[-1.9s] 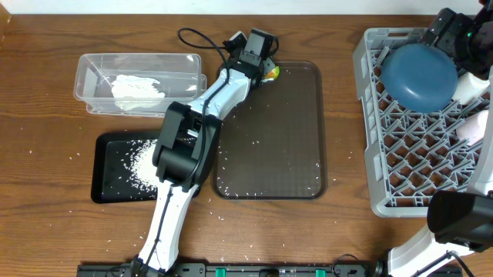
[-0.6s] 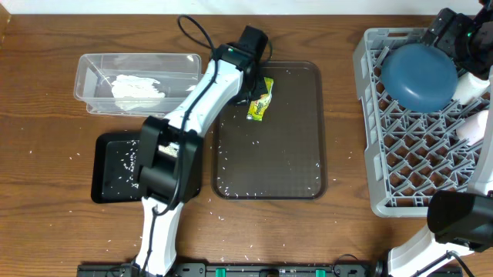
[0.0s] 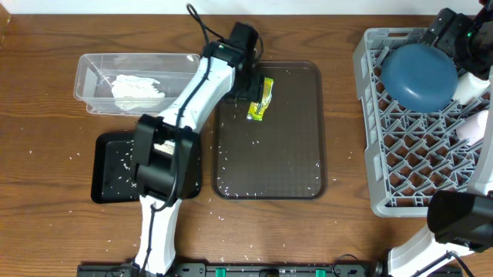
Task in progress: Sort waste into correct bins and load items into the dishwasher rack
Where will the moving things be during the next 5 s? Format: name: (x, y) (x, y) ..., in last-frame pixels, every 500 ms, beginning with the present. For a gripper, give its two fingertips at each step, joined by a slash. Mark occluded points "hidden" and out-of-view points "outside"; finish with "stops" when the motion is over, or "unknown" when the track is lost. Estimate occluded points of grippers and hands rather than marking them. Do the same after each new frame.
yellow-green snack wrapper: (260, 99) (260, 99) (261, 99) (261, 100) (212, 76) (180, 81) (159, 94) stops
left gripper: (230, 91)/(261, 95) (245, 94)/(267, 100) (251, 95)/(265, 99) (257, 97)/(264, 99) (206, 70)/(210, 75) (172, 70)/(174, 80) (151, 74)/(147, 94) (148, 65)/(130, 100) (146, 109)/(119, 148) (156, 142)/(125, 187) (165, 142)/(151, 180)

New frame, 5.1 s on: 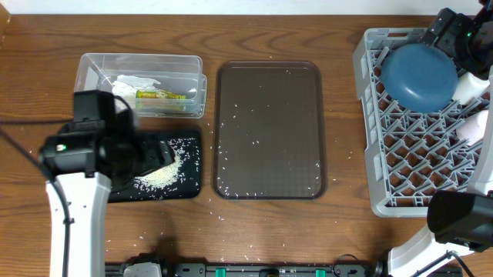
left gripper: (166, 140)/(157, 177) (163, 135)/(185, 175) (156, 152)/(192, 175) (153, 162)/(195, 175) (151, 158)/(193, 169) (144, 154)/(188, 163) (140, 153)/(186, 159) stops
right gripper: (424, 40)/(462, 66) (424, 40)/(462, 66) (424, 40)/(462, 66) (424, 40)/(462, 66) (424, 40)/(462, 66) (424, 40)/(462, 66) (424, 40)/(462, 66) (424, 40)/(462, 66) (424, 40)/(462, 66) (431, 50)/(465, 75) (442, 66)/(470, 90)

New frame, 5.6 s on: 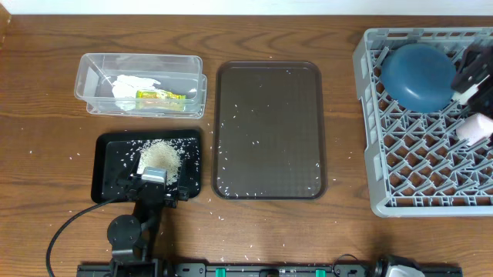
right gripper: (454, 85)/(476, 108) (416, 114)/(448, 126) (377, 142)/(419, 145) (370, 151)/(414, 153) (366, 156)/(411, 158) (366, 156)/(412, 158) (367, 157)/(415, 157) stops

